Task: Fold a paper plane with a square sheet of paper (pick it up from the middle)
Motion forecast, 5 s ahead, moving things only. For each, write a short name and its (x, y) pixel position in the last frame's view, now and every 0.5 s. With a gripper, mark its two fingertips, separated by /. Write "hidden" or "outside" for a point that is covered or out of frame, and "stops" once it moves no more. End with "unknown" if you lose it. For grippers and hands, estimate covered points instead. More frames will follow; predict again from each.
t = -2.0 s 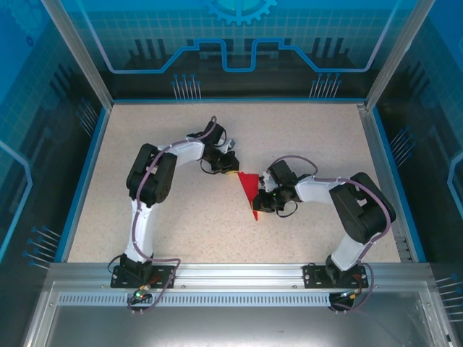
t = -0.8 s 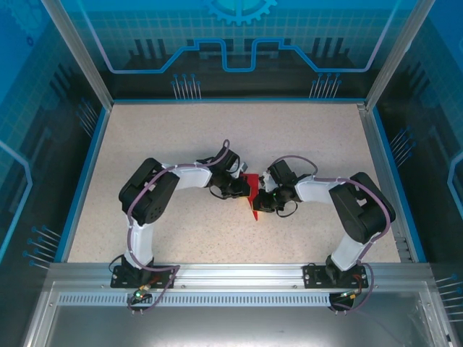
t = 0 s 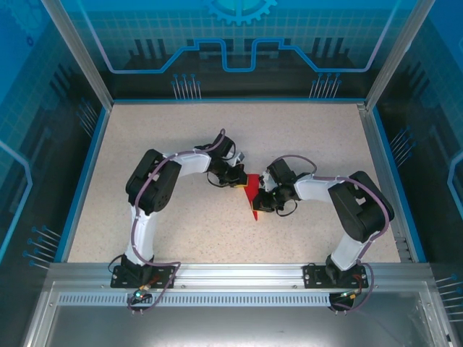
robot's left gripper: (245, 185)/(245, 185) (244, 182)/(245, 182) (244, 180)/(244, 180) (244, 180)/(244, 180) (243, 180)/(244, 180) (243, 180)/(244, 180) (243, 179)/(244, 179) (240, 170)/(249, 168) (241, 171)/(256, 170) (241, 179)/(256, 180) (238, 182)/(250, 184)
robot's right gripper: (255, 211)/(256, 211) (256, 207)/(257, 207) (248, 193)/(249, 193) (247, 194)/(249, 194) (252, 204)/(253, 204) (254, 210)/(255, 210) (261, 216)/(265, 216) (277, 183)/(295, 187) (280, 187)/(301, 194) stops

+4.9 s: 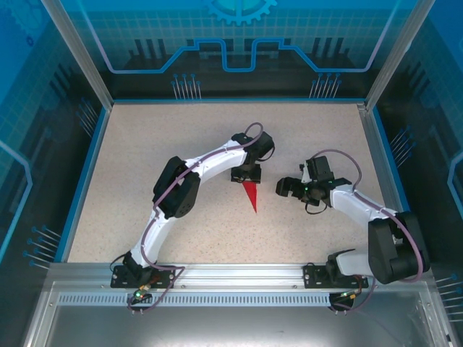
red folded paper plane: (249, 183) (248, 183) (248, 176) (255, 171) (256, 177) (256, 183) stops
robot's left gripper: (239, 181)/(252, 182) (240, 183)/(243, 183) (242, 170)/(242, 170) (250, 169)/(250, 169) (255, 180)/(255, 180) (249, 184)/(249, 184) stops
robot's right gripper: (279, 190)/(300, 196) (279, 191)/(300, 197) (279, 190)/(300, 197) (280, 187)/(301, 193) (272, 181)/(290, 185) (255, 182)/(267, 184) (253, 187)/(268, 189) (248, 189)/(263, 191) (248, 196)/(260, 197) (251, 200)/(262, 200) (255, 197)/(260, 197)

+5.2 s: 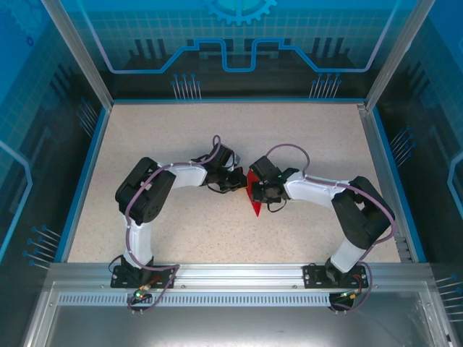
red folded paper plane: (255, 187) (255, 187) (254, 187) (252, 186) (247, 172) (243, 158) stops
robot's left gripper: (246, 186)/(246, 186) (241, 188)/(246, 186) (214, 175)/(228, 168) (199, 180)/(220, 171) (177, 181)/(199, 170) (173, 183)/(196, 173) (173, 184)/(196, 173) (172, 179)/(196, 169) (145, 163)/(170, 154) (133, 175)/(158, 168) (145, 166)/(169, 163)
robot's right gripper: (256, 196)/(259, 197) (256, 195)/(258, 196) (254, 195)/(257, 195) (254, 197)/(256, 197) (246, 173)/(247, 173) (245, 167)/(247, 167) (244, 170)/(247, 169) (237, 151)/(252, 150) (294, 142)/(321, 146) (320, 171)/(345, 175) (305, 162)/(329, 162)

